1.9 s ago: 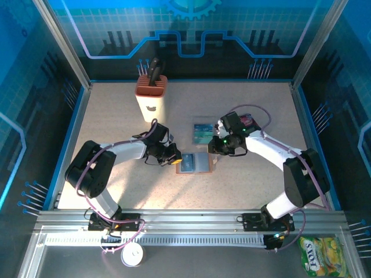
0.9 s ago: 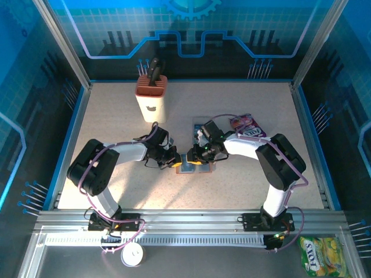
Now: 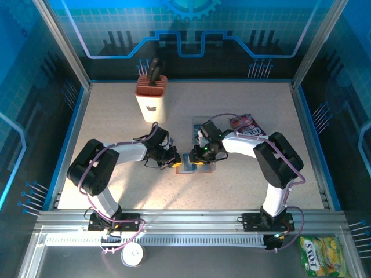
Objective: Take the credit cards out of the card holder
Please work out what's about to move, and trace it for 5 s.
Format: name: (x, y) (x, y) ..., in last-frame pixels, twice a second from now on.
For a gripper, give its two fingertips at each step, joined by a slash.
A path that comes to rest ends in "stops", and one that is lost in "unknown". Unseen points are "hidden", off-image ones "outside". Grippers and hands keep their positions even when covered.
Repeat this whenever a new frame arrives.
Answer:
blue credit card: (190, 163) (191, 163) (191, 163) (191, 163) (191, 163) (190, 163) (190, 163) (191, 162) (196, 160) (200, 153) (205, 145)
robot's right gripper: (191, 162)/(196, 163) (191, 162)/(196, 163) (191, 161)/(196, 162) (193, 159)/(198, 160) (193, 159)/(198, 160) (192, 161)/(197, 163) (193, 162)/(196, 163) (194, 161)/(195, 162) (200, 160)/(200, 160) (203, 156)/(204, 156) (209, 144)/(209, 144)

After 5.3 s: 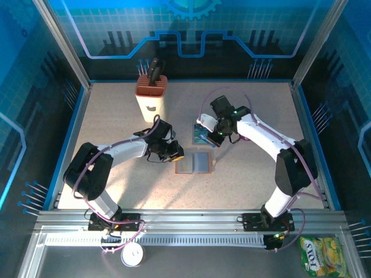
blue credit card: (208, 141) (207, 134) (205, 127) (204, 127) (203, 127) hidden hidden hidden hidden (203, 127) (203, 127)
robot's left gripper: (181, 157)/(183, 156) (178, 154)/(180, 153) (176, 154)/(178, 153) (174, 154)/(176, 153) (174, 156)/(176, 155) (174, 159)/(176, 159) (175, 162)/(176, 161) (176, 164)/(176, 164) (176, 166)/(176, 166) stops
robot's right gripper: (210, 139)/(210, 139) (210, 122)/(210, 122) (207, 123)/(207, 123) (207, 122)/(208, 119) (205, 122)/(207, 119) (196, 136)/(197, 136) (193, 154)/(193, 154) (186, 159)/(186, 159) (184, 163)/(185, 163) (187, 164)/(190, 165) (190, 163)/(193, 163)

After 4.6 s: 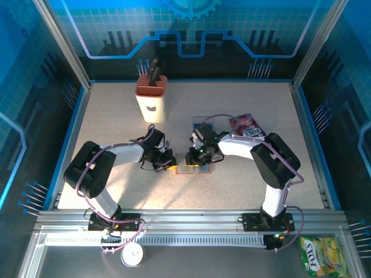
robot's left gripper: (176, 166)/(176, 166) (175, 167)/(175, 167) (176, 162)/(176, 162) (178, 161)/(181, 159) (181, 162)/(184, 160) (182, 164)/(185, 161) (184, 164)/(186, 162) (189, 161)/(191, 160) (197, 159)/(199, 158) (198, 161)/(203, 158) (197, 159)/(203, 156)
robot's right gripper: (187, 164)/(190, 165) (190, 162)/(193, 163) (190, 165)/(192, 165) (189, 166)/(191, 166) (189, 166)/(192, 166) (190, 165)/(192, 166) (190, 165)/(192, 166) (197, 154)/(199, 155) (201, 155)/(203, 156) (204, 154)/(206, 155) (204, 152)/(207, 153)

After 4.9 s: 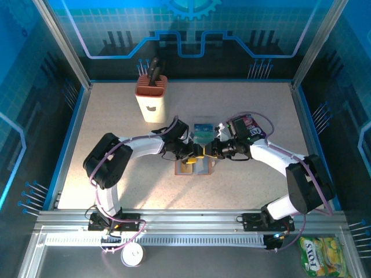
robot's left gripper: (197, 161)/(203, 157) (196, 156)/(203, 153) (182, 158)/(187, 155) (180, 162)/(181, 161) (179, 163)/(180, 163) (179, 165)/(179, 165) (179, 165)/(179, 165) (179, 165)/(179, 165) (179, 165)/(179, 165) (179, 164)/(179, 164) (184, 163)/(184, 163)
robot's right gripper: (204, 153)/(207, 154) (204, 149)/(207, 150) (194, 157)/(197, 158) (190, 161)/(193, 162) (189, 162)/(192, 163) (188, 163)/(192, 164) (188, 164)/(192, 165) (187, 164)/(191, 165) (190, 164)/(194, 164) stops

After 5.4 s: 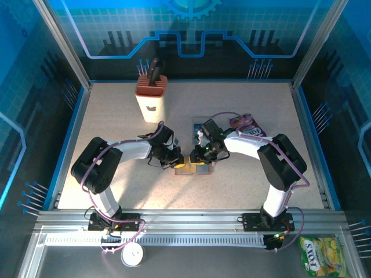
robot's right gripper: (192, 162)/(196, 163) (193, 163)/(197, 164) (192, 164)/(196, 165) (192, 165)/(195, 165) (195, 163)/(197, 164) (201, 160)/(202, 160) (199, 158)/(202, 159) (200, 161)/(203, 161) stops

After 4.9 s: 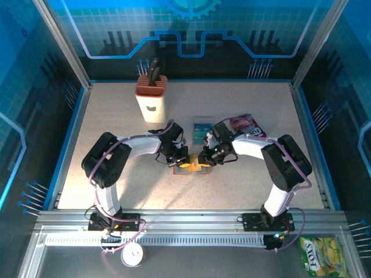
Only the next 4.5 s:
gold credit card: (195, 163) (197, 159) (199, 152) (202, 139) (205, 125) (207, 116) (205, 117) (203, 120) stops
robot's left gripper: (189, 165)/(189, 165) (188, 165)/(189, 165) (185, 158)/(185, 158) (177, 157)/(178, 157) (175, 156)/(175, 155) (174, 156)/(175, 155) (174, 156)/(174, 155) (174, 156)/(174, 156) (173, 158)/(173, 158) (172, 159)/(173, 159)
robot's right gripper: (199, 164)/(200, 164) (199, 161)/(200, 161) (202, 153)/(202, 153) (207, 139)/(207, 139) (213, 123)/(213, 122) (210, 114)/(210, 114) (209, 116)/(210, 114) (207, 113)/(209, 109) (206, 114)/(207, 110) (206, 116)/(207, 111)

